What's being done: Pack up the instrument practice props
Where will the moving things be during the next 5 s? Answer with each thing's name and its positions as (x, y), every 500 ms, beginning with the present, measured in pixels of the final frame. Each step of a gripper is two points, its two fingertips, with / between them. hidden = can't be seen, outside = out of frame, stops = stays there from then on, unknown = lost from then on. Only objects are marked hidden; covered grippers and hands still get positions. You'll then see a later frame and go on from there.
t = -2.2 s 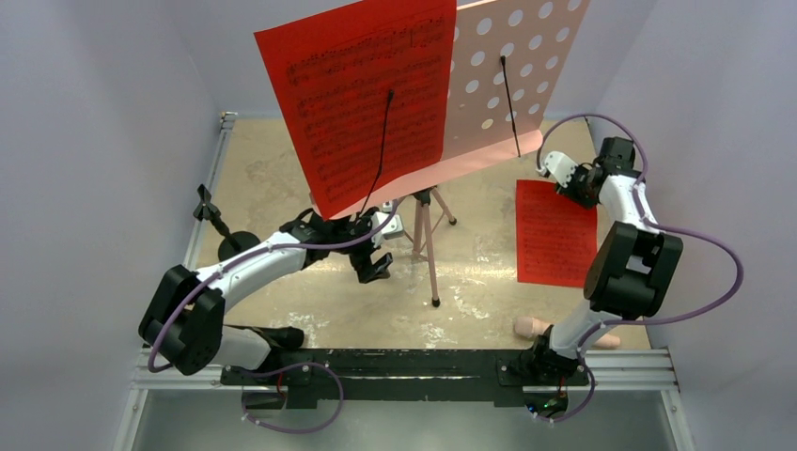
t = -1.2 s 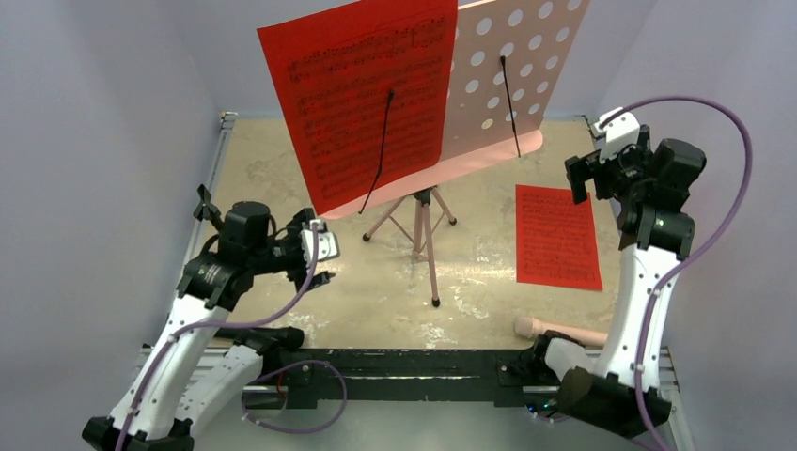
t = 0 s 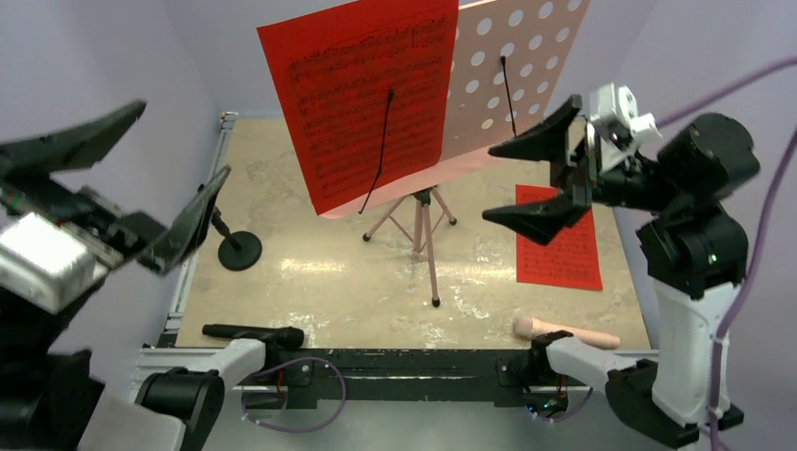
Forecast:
red sheet music: (365, 96) (367, 100) (371, 106) (367, 99) (363, 98) (353, 108) (355, 113) (339, 97) (257, 67) (215, 114) (257, 222)
robot's left gripper: (147, 96)/(227, 157) (224, 1)/(265, 48) (192, 39)/(252, 105) (222, 51)/(266, 112) (231, 16)/(270, 77) (254, 36)/(273, 72) (254, 46)/(263, 63) (242, 27)/(242, 27) outside outside (175, 149)/(175, 149)
robot's right gripper: (483, 210)/(489, 149) (447, 223)/(454, 166) (395, 200)/(405, 153) (373, 203)/(377, 152) (370, 213)/(369, 156) (370, 219)/(368, 158) (366, 219)/(364, 157) (363, 216)/(362, 155) (363, 217)/(362, 155) (363, 207)/(367, 146) (411, 207)/(429, 143)

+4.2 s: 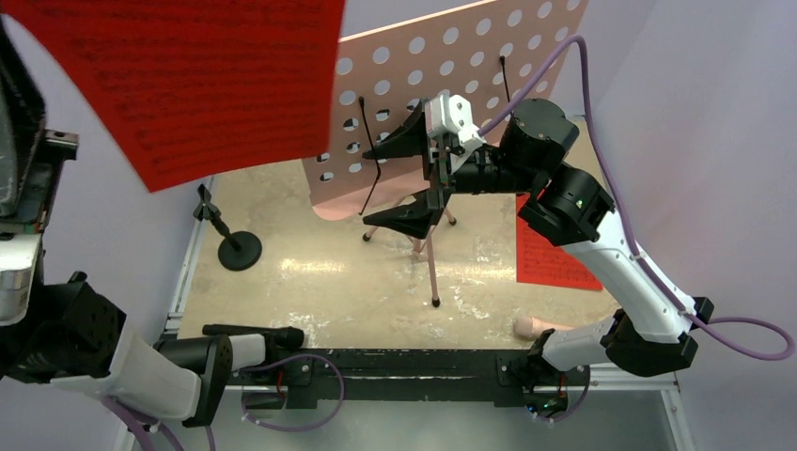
red sheet music: (193, 56) (235, 164) (277, 273) (318, 309) (338, 322) (338, 322) (335, 321) (369, 321) (419, 316) (495, 305) (512, 290)
robot's left gripper: outside (65, 68)/(65, 68) (246, 206)/(246, 206) (313, 270)/(313, 270) (320, 286)/(320, 286) (320, 288)/(320, 288) (318, 289)/(318, 289) (316, 283)/(320, 292) (310, 259)/(324, 284) (313, 241)/(326, 264) (315, 230)/(326, 253)
robot's right gripper: (363, 217)/(362, 155) (381, 192)/(397, 130) (452, 253)/(466, 191) (458, 307)/(460, 257) (416, 292)/(414, 250) (396, 310)/(388, 275) (384, 300)/(380, 275) (387, 288)/(387, 288) (473, 302)/(473, 302) (535, 287)/(535, 287) (553, 261)/(553, 261)

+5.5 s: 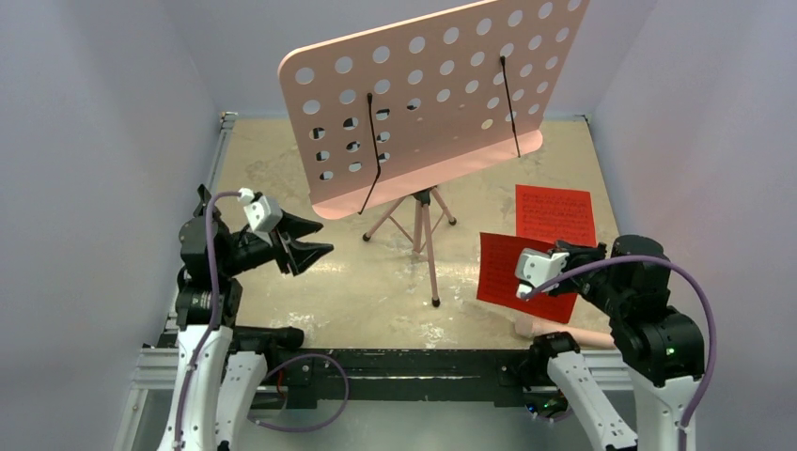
red sheet music: (529, 277) (538, 262) (553, 255) (572, 264) (562, 266) (561, 253) (567, 240) (570, 234) (569, 234) (567, 241) (561, 233)
robot's left gripper: (322, 225)/(332, 244) (332, 223)/(342, 236) stops
robot's right gripper: (556, 240)/(556, 240) (561, 231)/(561, 231) (575, 230)/(575, 230) (606, 234)/(606, 234) (593, 233)/(593, 233) (586, 211)/(586, 211) (587, 188)/(588, 188) (581, 189)/(581, 189) (581, 188)/(581, 188) (573, 216)/(573, 216) (572, 199)/(572, 199)

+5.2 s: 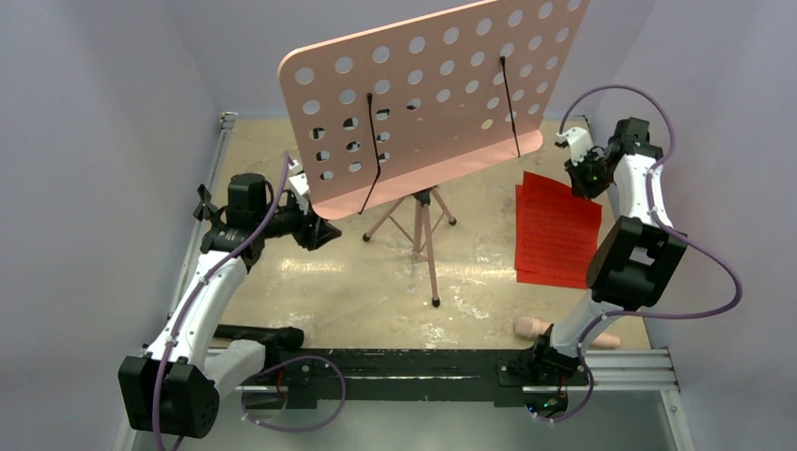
robot's left gripper: (330, 218)/(341, 231) (331, 216)/(341, 230) (329, 217)/(340, 234) (329, 222)/(342, 247) (356, 221)/(368, 238) (366, 209)/(379, 224) (373, 205)/(386, 220) (376, 199)/(388, 213) (364, 178)/(378, 190) (365, 225)/(380, 240) (413, 249)/(424, 273)
robot's right gripper: (574, 194)/(575, 194) (567, 208)/(574, 201) (565, 194)/(594, 173) (550, 182)/(583, 163) (500, 210)/(514, 188) (452, 217)/(461, 193) (444, 197)/(451, 174) (432, 211)/(434, 192) (436, 227)/(439, 208) (433, 229)/(438, 214) (433, 230)/(437, 217)

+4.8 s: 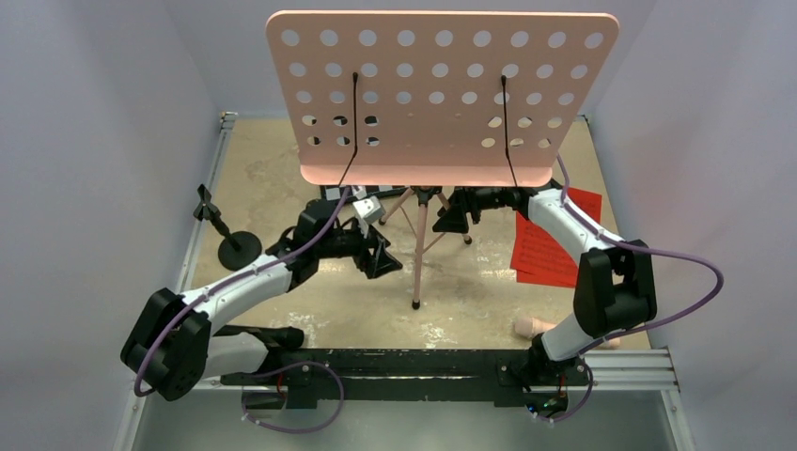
pink perforated music stand: (436, 110) (437, 110) (428, 114) (423, 121) (421, 122) (420, 123) (374, 138) (368, 139) (361, 137) stops
robot's left gripper: (390, 244)/(402, 264) (409, 240)/(424, 262) (388, 232)/(404, 253) (375, 220)/(388, 244) (381, 226)/(386, 244) (384, 236)/(385, 243) (363, 218)/(364, 223) (354, 217)/(354, 222) (348, 203)/(351, 227) (322, 223)/(329, 249) (318, 226)/(327, 251)
robot's right gripper: (433, 229)/(437, 215) (433, 231)/(438, 217) (429, 246)/(432, 233) (424, 255)/(426, 243) (423, 257)/(425, 243) (423, 257)/(425, 244) (425, 262)/(427, 249) (440, 250)/(443, 232) (426, 173)/(431, 155) (415, 167)/(415, 156) (411, 185)/(413, 172)

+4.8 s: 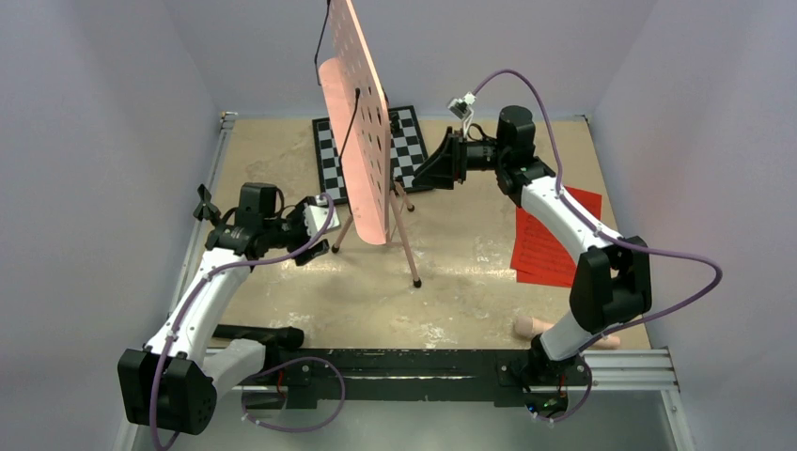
robot's right gripper: (412, 182)/(413, 174) (416, 189)/(416, 172) (403, 194)/(402, 178) (402, 189)/(402, 173) (397, 178)/(397, 176) (398, 186)/(397, 181) (419, 208)/(415, 178) (418, 168)/(427, 143) (401, 169)/(409, 165) (396, 180)/(400, 176) (398, 185)/(401, 181)

